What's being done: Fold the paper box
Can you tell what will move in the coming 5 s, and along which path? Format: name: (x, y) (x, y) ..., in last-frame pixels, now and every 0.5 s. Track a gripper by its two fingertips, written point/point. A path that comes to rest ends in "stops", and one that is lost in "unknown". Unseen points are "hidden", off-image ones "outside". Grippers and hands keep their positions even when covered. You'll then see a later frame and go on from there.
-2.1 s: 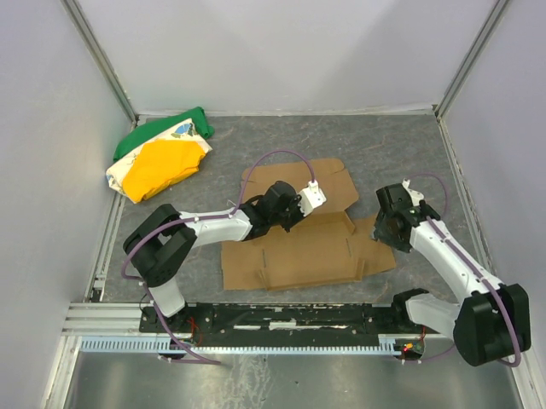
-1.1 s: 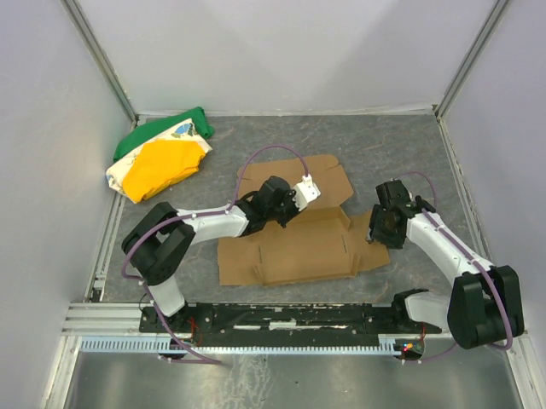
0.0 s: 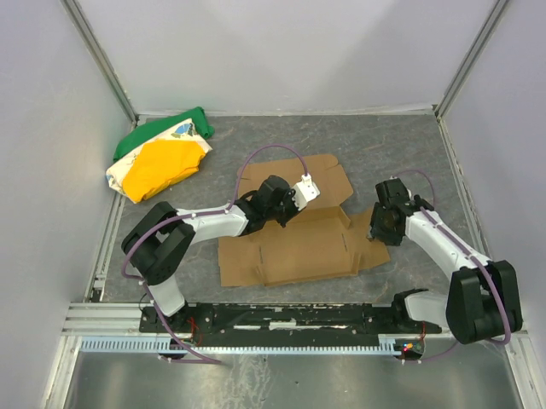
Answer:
robot's right gripper: (369, 239)/(384, 243) (369, 239)/(370, 239) (362, 236)/(364, 236) (338, 239)/(340, 239) (342, 238)/(352, 239) (335, 234)/(355, 235) (342, 230)/(354, 232) (341, 224)/(355, 227) (345, 220)/(358, 223) (350, 218)/(362, 221) (354, 256)/(354, 256)

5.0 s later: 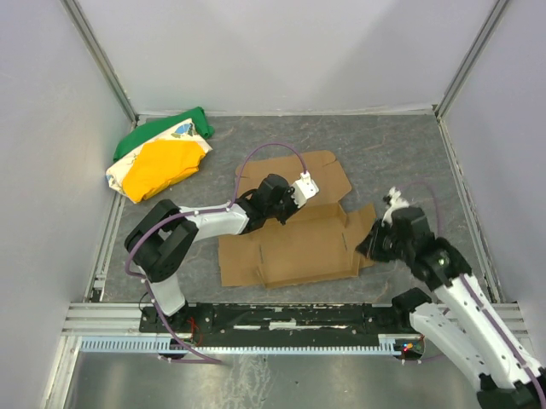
robot's right gripper: (356, 247)/(356, 247) (348, 283)/(348, 283) (337, 264)/(337, 264) (332, 265)/(332, 265) (321, 257)/(321, 257) (365, 221)/(383, 227) (383, 222)/(403, 231) (375, 224)/(393, 230) (375, 223)/(394, 230) (378, 227)/(390, 231) (371, 227)/(371, 227)

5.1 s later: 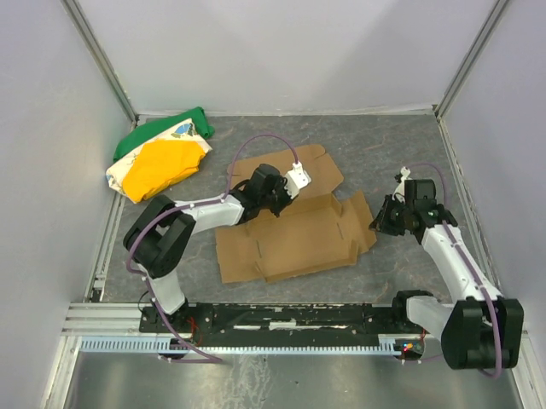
robot's right gripper: (369, 226)/(370, 227) (353, 230)/(353, 230) (340, 232)/(356, 234) (336, 225)/(350, 226) (340, 215)/(353, 218) (342, 206)/(350, 210) (343, 207)/(346, 210) (345, 217)/(353, 221) (341, 215)/(352, 219) (340, 222)/(353, 225) (342, 222)/(355, 224)

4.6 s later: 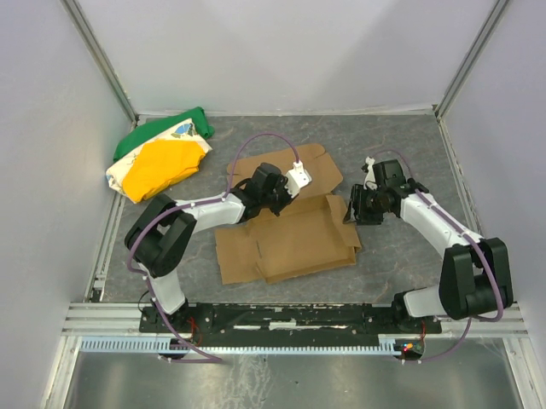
brown cardboard box: (287, 219) (286, 219) (286, 219) (284, 223) (281, 232) (282, 235) (282, 235) (282, 235) (281, 234) (280, 229) (277, 221)
robot's left gripper: (290, 202)/(290, 203) (290, 202)/(290, 203) (290, 202)/(290, 203) (289, 204)/(289, 204) (284, 201)/(287, 205) (286, 216)/(288, 220) (321, 257)/(323, 265) (332, 279)/(334, 286) (334, 285)/(336, 292) (327, 285)/(330, 290) (321, 280)/(323, 286)
robot's right gripper: (344, 221)/(357, 223) (339, 222)/(353, 225) (338, 223)/(352, 226) (333, 223)/(347, 226) (334, 223)/(346, 226) (334, 225)/(346, 227) (334, 225)/(345, 227) (333, 225)/(345, 227) (332, 225)/(346, 228) (331, 225)/(346, 228) (327, 225)/(345, 230)

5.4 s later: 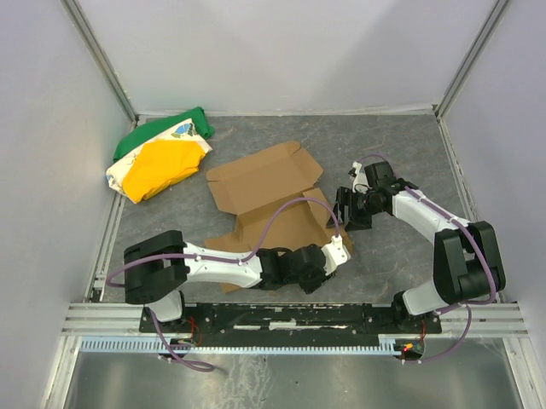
brown cardboard box: (276, 218) (269, 205) (268, 202) (268, 202) (268, 202) (267, 202) (265, 202) (260, 203) stops
robot's left gripper: (318, 269)/(324, 281) (302, 258)/(312, 273) (302, 246)/(313, 261) (289, 253)/(298, 270) (293, 251)/(300, 264) (287, 245)/(296, 258) (285, 251)/(287, 253) (287, 250)/(289, 252) (290, 251)/(291, 252) (286, 252)/(290, 256) (289, 237)/(295, 244)
robot's right gripper: (327, 225)/(345, 229) (325, 223)/(344, 228) (317, 210)/(334, 216) (317, 193)/(330, 202) (317, 192)/(330, 202) (317, 191)/(330, 202) (317, 186)/(328, 198) (316, 190)/(328, 202) (312, 200)/(324, 208) (316, 203)/(326, 209) (315, 204)/(325, 209)

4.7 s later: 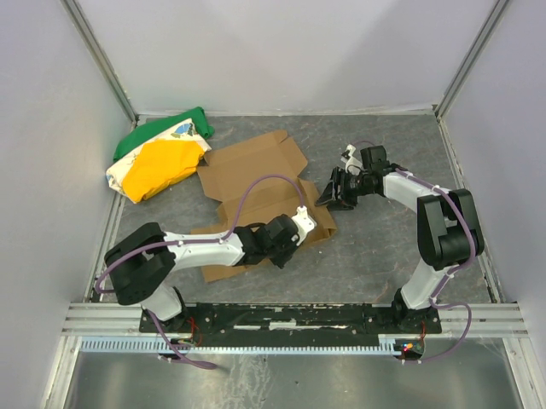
robot's left gripper: (286, 252)/(290, 257) (285, 212)/(296, 220) (254, 182)/(276, 198) (258, 181)/(276, 200) (254, 181)/(271, 199) (262, 196)/(266, 200) (265, 174)/(277, 184) (282, 152)/(294, 155) (284, 162)/(288, 162) (264, 214)/(266, 214) (233, 215)/(238, 212)
robot's right gripper: (316, 203)/(326, 209) (315, 204)/(325, 210) (312, 207)/(323, 212) (312, 207)/(322, 212) (311, 208)/(322, 213) (311, 208)/(321, 213) (311, 207)/(322, 213) (312, 206)/(324, 212) (325, 190)/(343, 192) (319, 177)/(320, 177) (313, 195)/(342, 188)

